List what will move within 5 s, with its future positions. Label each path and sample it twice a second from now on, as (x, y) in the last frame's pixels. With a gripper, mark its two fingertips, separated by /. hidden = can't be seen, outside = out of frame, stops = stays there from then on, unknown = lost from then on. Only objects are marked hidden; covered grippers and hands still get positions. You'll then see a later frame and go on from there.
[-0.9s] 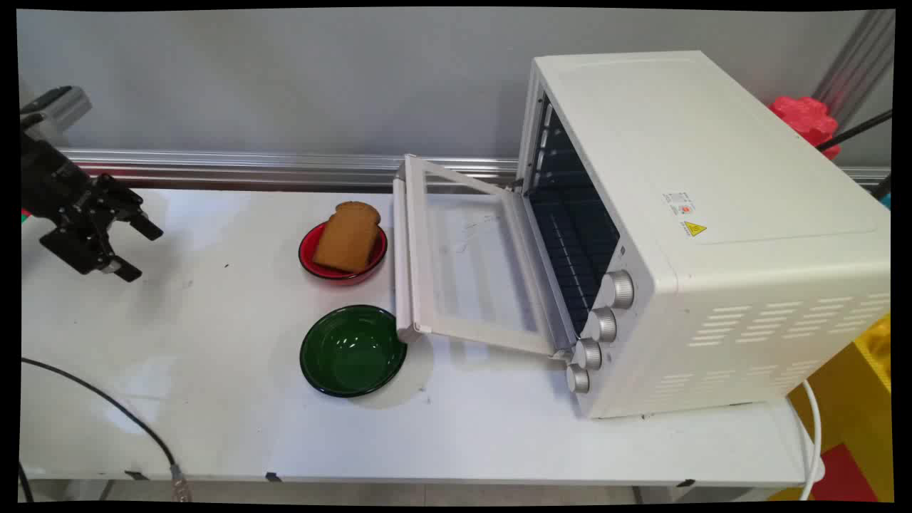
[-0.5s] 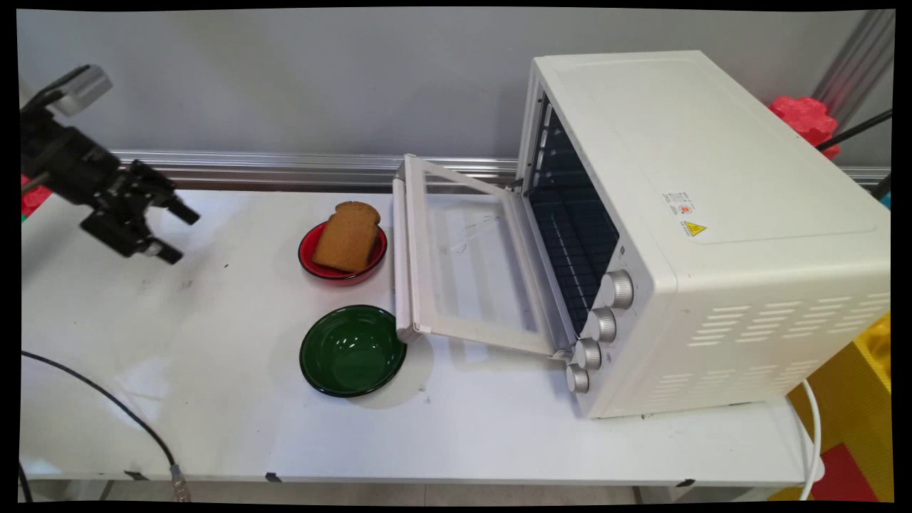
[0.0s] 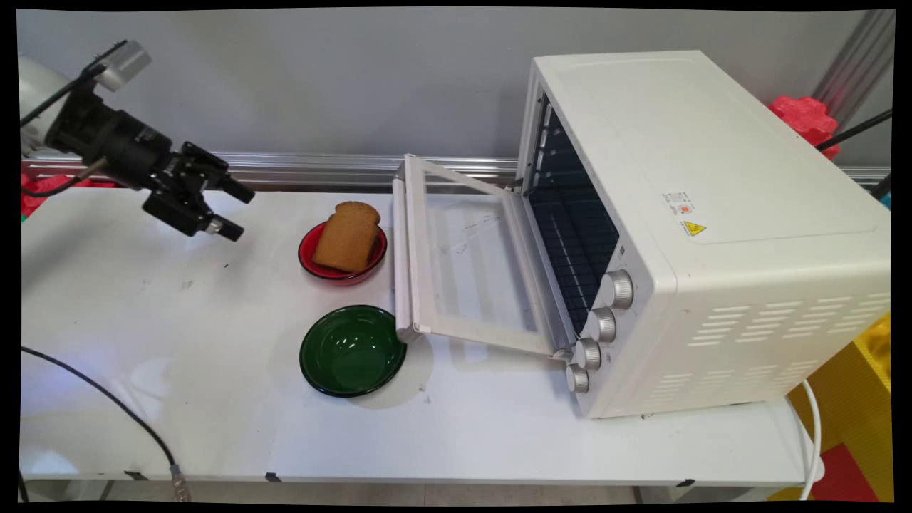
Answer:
white oven door with glass window: (472, 259) (472, 259) (472, 259) (472, 259) (472, 259) (472, 257) (473, 255) (479, 249) (496, 234) (513, 220) (523, 211)
black robot gripper: (238, 234)/(251, 197) (264, 231)/(271, 209) (289, 228)/(291, 222) (326, 241)/(328, 235) (370, 261)/(372, 255) (387, 261)/(388, 256) (404, 262)/(405, 256) (421, 254)/(422, 248) (441, 229)/(441, 223) (460, 203)/(460, 198) (472, 188)/(472, 182)

